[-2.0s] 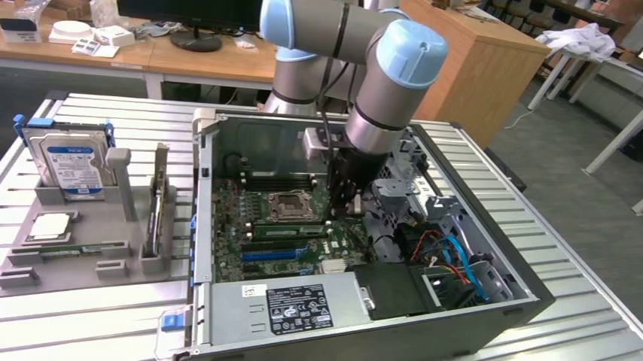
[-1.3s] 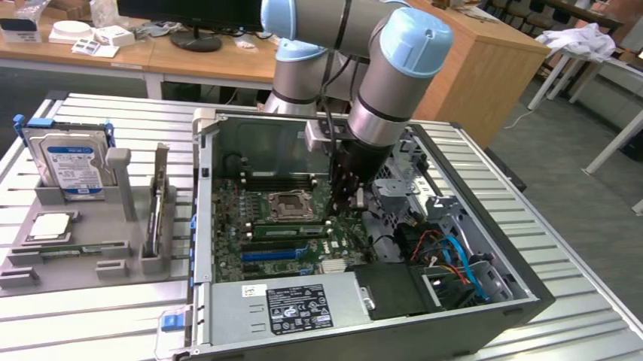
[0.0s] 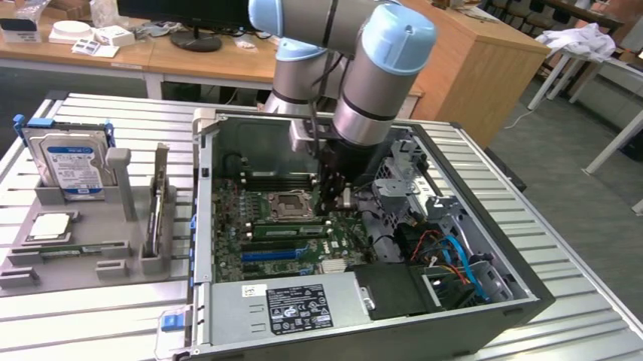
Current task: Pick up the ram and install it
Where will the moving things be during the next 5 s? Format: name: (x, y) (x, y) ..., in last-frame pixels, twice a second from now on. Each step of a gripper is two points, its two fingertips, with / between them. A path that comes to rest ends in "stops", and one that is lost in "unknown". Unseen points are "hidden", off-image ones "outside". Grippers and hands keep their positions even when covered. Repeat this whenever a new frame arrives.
black robot gripper: (320, 216)/(320, 213) (312, 216)/(312, 213) (303, 216)/(303, 213) (295, 217)/(295, 214) (289, 217)/(289, 214) (284, 217)/(284, 214) (281, 217)/(281, 214) stops

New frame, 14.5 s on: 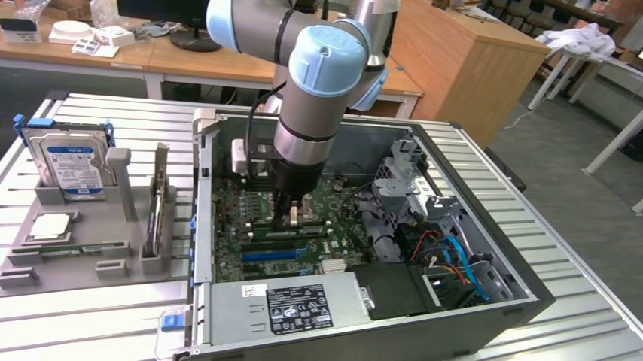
black robot gripper: (277, 231)/(277, 228) (278, 229)/(278, 226) (279, 227)/(279, 224) (280, 225)/(280, 222) (280, 223)/(280, 220) (281, 217)/(281, 214) (282, 213)/(282, 210) (283, 209)/(283, 206) (284, 205)/(284, 202) (285, 201)/(285, 198) (286, 198)/(286, 195)

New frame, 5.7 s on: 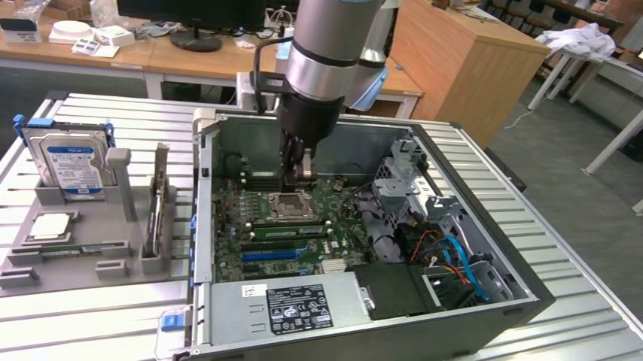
black robot gripper: (287, 193)/(287, 190) (289, 189)/(289, 186) (290, 186)/(290, 183) (291, 184)/(291, 181) (291, 183)/(291, 179) (296, 183)/(296, 180) (301, 183)/(301, 180) (306, 183)/(306, 180) (310, 183)/(310, 180) stops

